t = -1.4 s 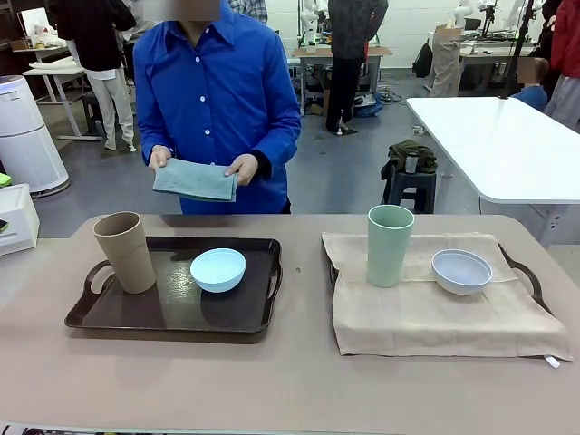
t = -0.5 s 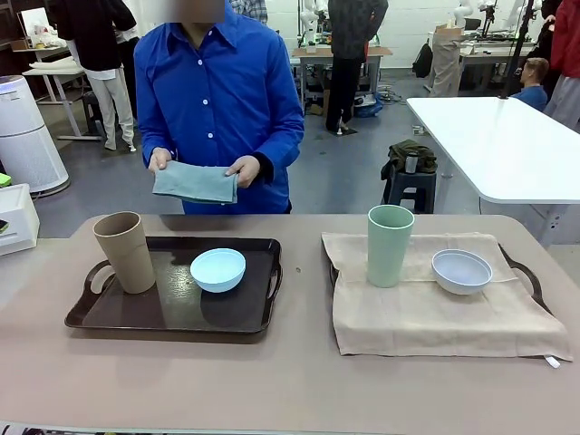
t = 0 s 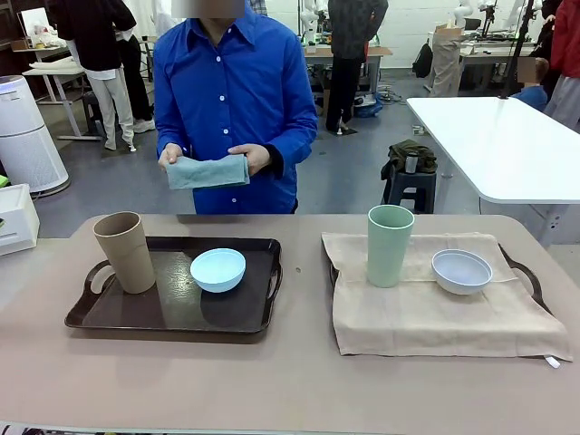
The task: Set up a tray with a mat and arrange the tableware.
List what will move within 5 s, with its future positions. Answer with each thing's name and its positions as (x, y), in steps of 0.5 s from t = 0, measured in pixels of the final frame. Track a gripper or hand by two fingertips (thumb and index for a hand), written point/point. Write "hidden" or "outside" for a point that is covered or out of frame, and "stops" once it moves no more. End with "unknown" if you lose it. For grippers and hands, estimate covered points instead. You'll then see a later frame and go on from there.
teal cloth mat: (208, 172) (212, 176) (216, 180) (220, 184) (222, 181) (225, 178) (222, 167) (217, 160) (208, 159) (209, 159) (222, 167)
hand on the left: (173, 161)/(170, 168) (187, 157)/(183, 163) (201, 152)/(196, 159) (216, 148)/(209, 154) (216, 141)/(209, 148) (201, 139)/(194, 146) (155, 132)/(159, 146) (138, 116)/(155, 128) (172, 86)/(178, 93) (198, 98)/(200, 108) (201, 112)/(201, 122)
hand on the right: (228, 150)/(238, 164) (227, 150)/(234, 162) (225, 149)/(229, 160) (223, 148)/(225, 159) (220, 148)/(225, 154) (237, 143)/(243, 148) (275, 138)/(275, 149) (295, 150)/(293, 163) (267, 188)/(265, 193) outside outside
robot's left gripper: (1, 187)/outside outside outside outside (2, 146)/(7, 131) (22, 163)/(44, 134) (54, 198)/(83, 178) (50, 204)/(80, 187) (52, 205)/(82, 188) (53, 232)/(83, 214) (72, 248)/(96, 223)
robot's right gripper: outside outside (539, 131)/(486, 103) (503, 137)/(453, 111) (487, 144)/(437, 121) (373, 168)/(325, 160) (329, 182)/(285, 182) (304, 184)/(262, 187) (306, 184)/(265, 187) (277, 215)/(238, 219) (256, 234)/(219, 240)

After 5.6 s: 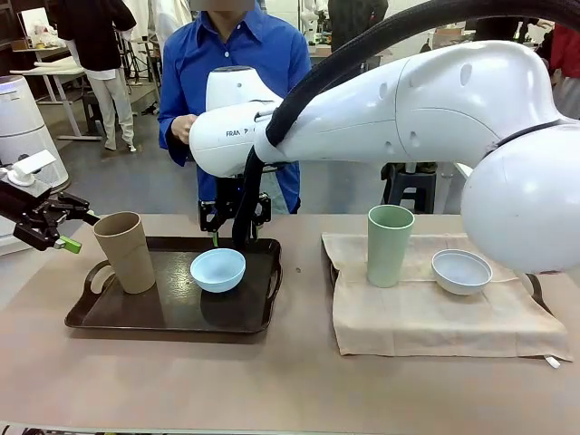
brown cup: (126, 253) (126, 253) (126, 253) (126, 253) (128, 251) (129, 250) (131, 250) (129, 244) (107, 211) (89, 190) (83, 180)
light blue bowl: (217, 270) (217, 270) (217, 270) (217, 270) (217, 270) (216, 269) (215, 267) (215, 266) (212, 238) (213, 216) (207, 212)
teal cloth mat: (248, 172) (229, 162) (217, 152) (220, 159) (227, 161) (228, 170) (229, 178) (227, 183) (223, 172) (213, 176) (193, 213)
hand on the left: (201, 121)/(199, 130) (201, 108)/(198, 116) (205, 103)/(199, 111) (216, 107)/(214, 113) (214, 112)/(208, 119) (199, 118)/(195, 126) (185, 124)/(183, 134) (167, 123)/(164, 135) (155, 109)/(157, 123) (125, 119)/(131, 133) (88, 183)/(87, 193)
robot's left gripper: (79, 250)/(102, 226) (82, 256)/(104, 232) (88, 267)/(110, 239) (111, 267)/(130, 239) (129, 272)/(145, 250) (135, 272)/(148, 253) (141, 267)/(145, 260) (130, 270)/(147, 248) (110, 238)/(129, 212) (91, 219)/(112, 189) (87, 209)/(109, 180)
robot's right gripper: (254, 239)/(218, 244) (258, 249)/(221, 252) (259, 268)/(222, 268) (260, 267)/(224, 265) (255, 270)/(226, 269) (250, 276)/(234, 276) (239, 270)/(236, 270) (240, 269)/(238, 269) (243, 235)/(240, 236) (245, 212)/(241, 212) (247, 207)/(243, 207)

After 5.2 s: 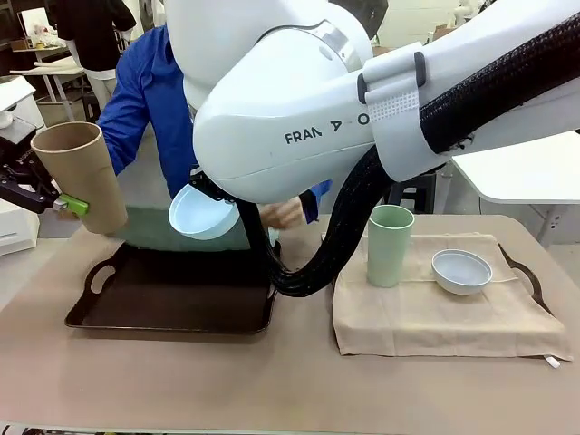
brown cup: (81, 176) (81, 176) (81, 176) (81, 176) (81, 176) (82, 177) (91, 187) (106, 201) (112, 206) (121, 214) (134, 222)
light blue bowl: (205, 210) (206, 210) (206, 210) (207, 209) (207, 209) (206, 210) (203, 207) (218, 219) (230, 229) (229, 234) (225, 246)
teal cloth mat: (186, 228) (180, 258) (174, 288) (171, 301) stops
hand on the left: (72, 208)/(69, 217) (95, 217)/(88, 228) (118, 225)/(107, 238) (135, 224)/(126, 236) (143, 211)/(138, 218) (148, 205)/(140, 209) outside (185, 215)/(181, 220) (185, 215)/(182, 220) (201, 214)/(197, 220) (220, 212)/(215, 219)
hand on the right: (263, 217)/(271, 226) (268, 225)/(275, 236) (273, 232)/(279, 247) (277, 231)/(283, 243) (279, 214)/(284, 219) (291, 206)/(296, 211) outside outside outside outside outside
robot's left gripper: (87, 209)/(109, 180) (87, 209)/(109, 180) (87, 209)/(109, 180) (87, 209)/(109, 180) (87, 209)/(109, 180) (87, 209)/(109, 180) (98, 220)/(119, 192) (112, 232)/(130, 206) (118, 234)/(135, 209) (122, 241)/(140, 217) (136, 245)/(152, 222)
robot's right gripper: (242, 209)/(238, 209) (244, 209)/(240, 209) (244, 208)/(240, 208) (244, 209)/(240, 209) (244, 209)/(240, 209) (244, 209)/(240, 209) (234, 208)/(230, 208) (253, 231)/(249, 230) (260, 239)/(257, 238) (259, 241)/(256, 240) (250, 257)/(248, 257)

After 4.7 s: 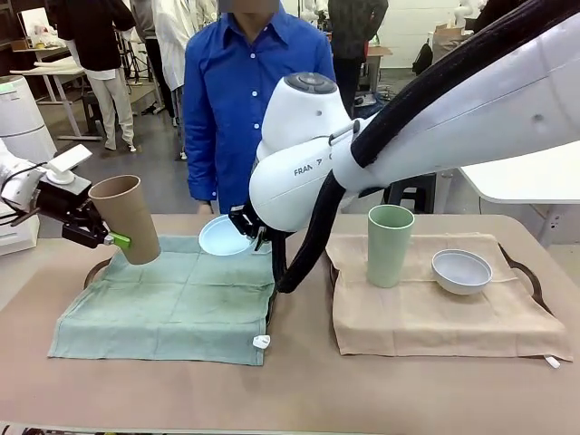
brown cup: (126, 218) (140, 225) (147, 236) (155, 242) stops
light blue bowl: (227, 237) (224, 253) (220, 258) stops
hand on the left: (211, 213)/(207, 219) (226, 212)/(221, 219) (219, 212)/(214, 219) (215, 213)/(210, 219) (213, 213)/(209, 219) (214, 213)/(209, 219) stops
robot's left gripper: (129, 244)/(146, 221) (141, 249)/(157, 227) (150, 260)/(165, 238) (152, 264)/(168, 242) (149, 266)/(166, 241) (131, 266)/(145, 243) (98, 264)/(110, 244) (110, 235)/(98, 215) (123, 197)/(99, 183) (119, 213)/(97, 197) (119, 212)/(97, 196)
robot's right gripper: (256, 248)/(253, 247) (248, 262)/(245, 261) (242, 268)/(240, 267) (258, 273)/(231, 265) (262, 272)/(236, 267) (268, 256)/(226, 252) (295, 246)/(249, 243) (316, 224)/(262, 219) (332, 230)/(279, 225) (326, 226)/(273, 222) (327, 226)/(274, 221)

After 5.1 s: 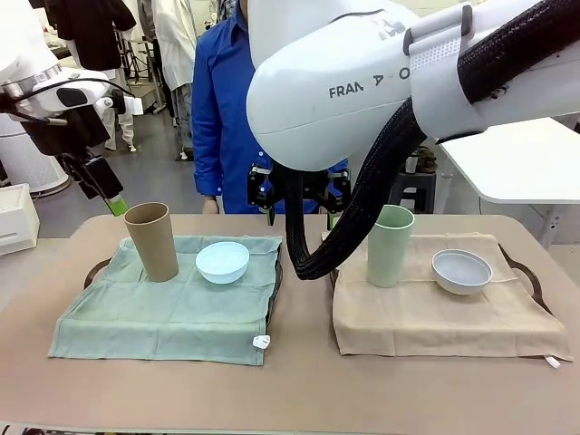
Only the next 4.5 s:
hand on the left: (218, 212)/(213, 219) (226, 211)/(220, 218) (234, 210)/(228, 218) stops
robot's left gripper: (121, 212)/(97, 197) (146, 215)/(107, 210) (146, 182)/(113, 193) (105, 139)/(95, 175) (99, 150)/(88, 183) (89, 145)/(85, 188) (66, 138)/(70, 189) (67, 139)/(70, 186) (81, 157)/(75, 198) (79, 155)/(74, 197)
robot's right gripper: (327, 226)/(274, 221) (350, 212)/(296, 207) (420, 187)/(366, 168) (480, 203)/(441, 160) (478, 203)/(437, 161) (543, 198)/(519, 143) outside outside outside outside

